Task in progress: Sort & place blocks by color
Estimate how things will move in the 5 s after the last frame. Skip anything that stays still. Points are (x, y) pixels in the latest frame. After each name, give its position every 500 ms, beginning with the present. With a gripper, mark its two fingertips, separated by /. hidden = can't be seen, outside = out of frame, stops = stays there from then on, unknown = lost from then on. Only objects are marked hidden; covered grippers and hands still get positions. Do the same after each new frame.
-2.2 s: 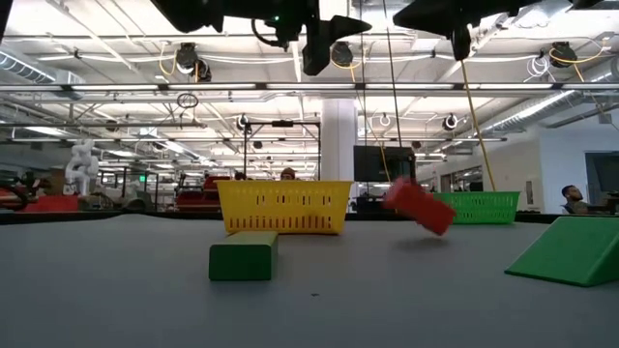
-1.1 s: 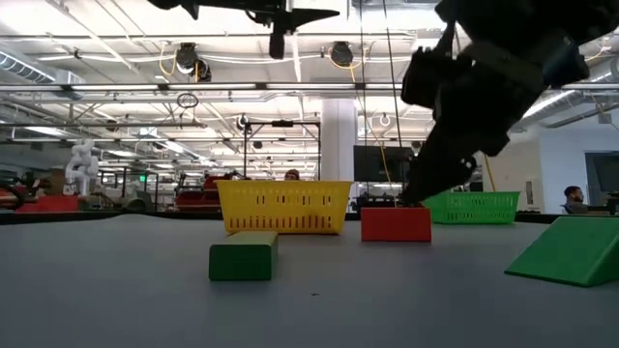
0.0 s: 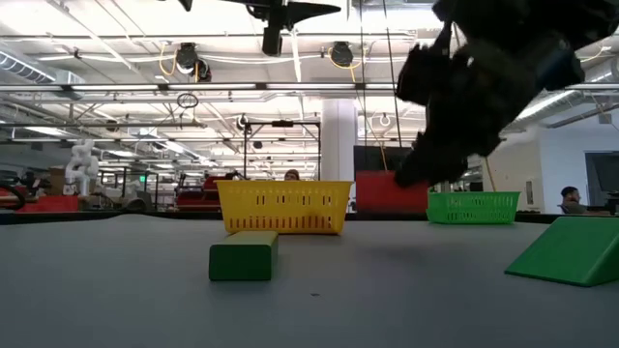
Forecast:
robot's left gripper: (340, 6)/outside (321, 28)/outside (276, 40)/(300, 5) (249, 39)/(278, 4) (253, 42)/(281, 8) (267, 52)/(291, 17) (249, 4)/outside outside outside stops
robot's right gripper: (397, 170)/(395, 180) outside/(523, 2) outside outside outside outside outside/(536, 109) (576, 151)/(501, 178) (588, 175)/(511, 193) (617, 164)/(523, 185) (617, 178)/(522, 193)

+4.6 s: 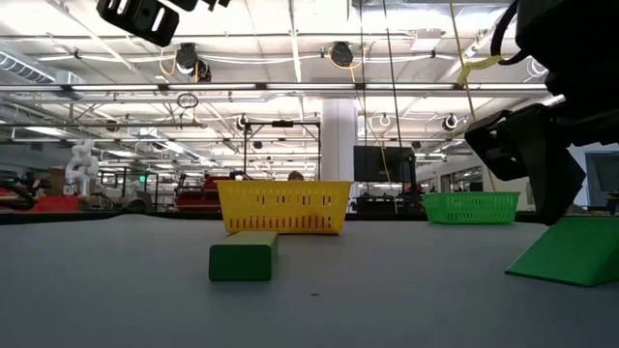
green triangular block: (573, 252) (576, 253) (574, 253) (571, 252) (551, 136) (481, 93) (457, 106) (452, 130) (461, 155) (461, 167) hidden
robot's left gripper: outside outside outside outside outside (259, 9)/outside outside outside (287, 47)/(299, 29) (239, 107)/(251, 97) (244, 132)/(254, 123)
robot's right gripper: outside/(529, 184) (611, 179)/(518, 194) outside/(529, 220) (588, 209)/(514, 219) (575, 134)/(524, 154) (474, 71)/(466, 86) (443, 85)/(451, 92) (450, 129)/(460, 132) (458, 151)/(469, 153) (463, 158)/(476, 159) (445, 146)/(466, 152)

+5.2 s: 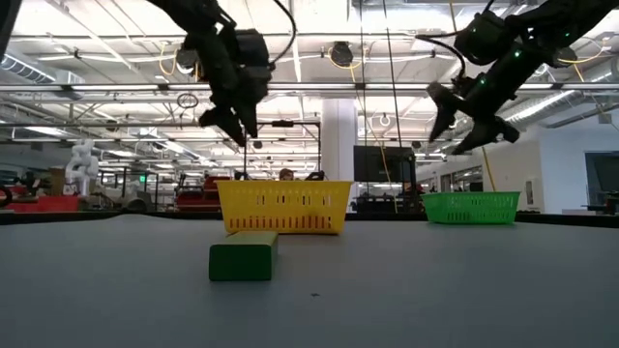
small green block: hidden hidden hidden hidden hidden hidden (306, 139) (323, 115) (344, 86) (361, 61) (365, 56)
robot's left gripper: (246, 146)/(257, 137) (241, 186)/(253, 179) (266, 187)/(290, 176) (255, 207)/(286, 199) (258, 213)/(279, 209) (259, 213)/(269, 211) (287, 165)/(297, 157) (345, 69)/(349, 55) (355, 67)/(359, 52) (358, 65)/(362, 49) (362, 59)/(366, 42)
robot's right gripper: (434, 139)/(456, 150) (408, 112)/(424, 133) (406, 101)/(418, 125) (407, 91)/(417, 118) (407, 90)/(417, 118) (407, 90)/(417, 118) (392, 38)/(392, 65) (385, 40)/(385, 58) (375, 28)/(372, 47) (367, 37)/(365, 55) (365, 40)/(364, 58)

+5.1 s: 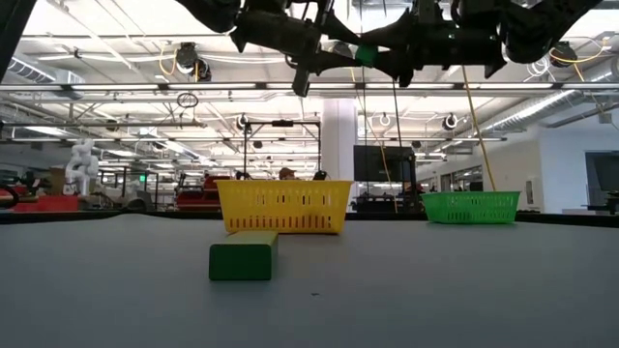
small green block: (366, 55) (365, 55) (365, 56) (381, 78) (421, 129) (445, 160) hidden hidden hidden hidden hidden
robot's left gripper: (362, 59)/(366, 42) (362, 58)/(366, 42) (362, 60)/(367, 40) (346, 55)/(352, 21) outside (311, 18)/outside (304, 22)/(310, 3) (298, 33)/(304, 13) (230, 90)/(246, 75) (146, 66)/(174, 56) (78, 17)/(118, 10)
robot's right gripper: (364, 39)/(363, 57) (361, 48)/(362, 64) (361, 51)/(362, 60) (365, 72)/(368, 82) (414, 147)/(423, 151) (441, 160)/(453, 163) (436, 161)/(451, 167) (419, 150)/(437, 162) (390, 98)/(396, 120) (387, 94)/(393, 117) (388, 91)/(392, 114)

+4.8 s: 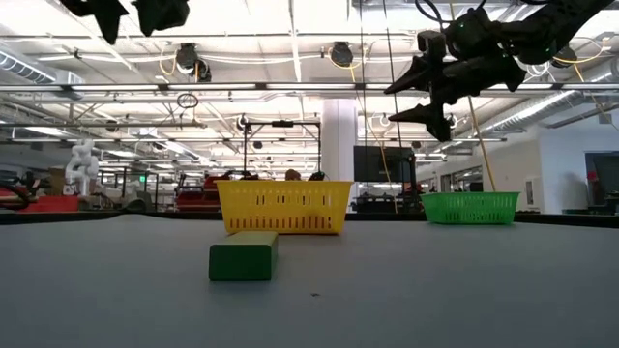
red cube: hidden hidden hidden hidden hidden hidden (10, 180) (137, 140) (264, 101) hidden hidden
robot's left gripper: (112, 43)/(146, 35) outside outside/(5, 39) outside outside outside outside (163, 132)/(191, 112) (277, 117)/(288, 104) (286, 161)/(295, 151) (278, 172)/(306, 140)
robot's right gripper: (388, 90)/(392, 114) (387, 91)/(392, 114) (387, 90)/(392, 114) (387, 90)/(392, 114) (388, 92)/(393, 115) (388, 92)/(393, 115) (388, 92)/(393, 116) (389, 96)/(394, 119) (387, 104)/(396, 126) (387, 105)/(397, 127) (387, 112)/(398, 133)

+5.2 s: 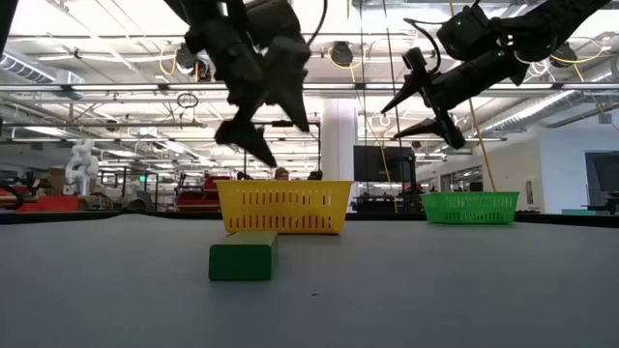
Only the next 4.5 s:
robot's left gripper: (277, 165)/(306, 130) (291, 47)/(311, 11) outside outside outside outside outside outside outside outside
robot's right gripper: (385, 110)/(397, 132) (368, 21)/(366, 48) outside/(369, 25) outside outside outside outside outside/(425, 4) outside/(418, 12) outside/(407, 19)

